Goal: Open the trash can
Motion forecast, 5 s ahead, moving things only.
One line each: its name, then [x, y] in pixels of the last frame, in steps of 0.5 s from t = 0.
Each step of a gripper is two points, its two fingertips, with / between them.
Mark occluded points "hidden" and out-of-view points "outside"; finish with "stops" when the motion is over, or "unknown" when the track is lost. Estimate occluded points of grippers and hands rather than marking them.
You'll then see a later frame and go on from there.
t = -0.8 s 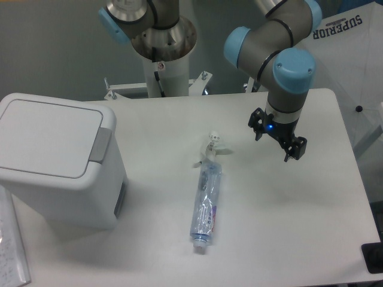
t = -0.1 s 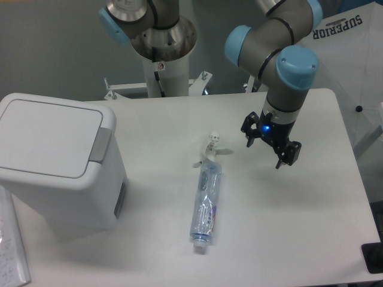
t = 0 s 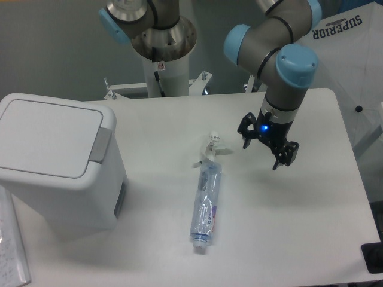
white trash can lid: [47, 138] [47, 138] [47, 138] [47, 138] [47, 138] [47, 138] [47, 138] [47, 138] [30, 124] [6, 113] [5, 117]
gripper: [273, 167]/[246, 148] [252, 171]/[220, 155] [218, 180]/[180, 165] [177, 162]/[136, 144] [139, 165]/[98, 143] [143, 169]/[102, 148] [143, 169]/[103, 149] [143, 170]/[103, 150] [143, 171]/[103, 151] [143, 167]/[101, 146] [190, 174]/[143, 158]

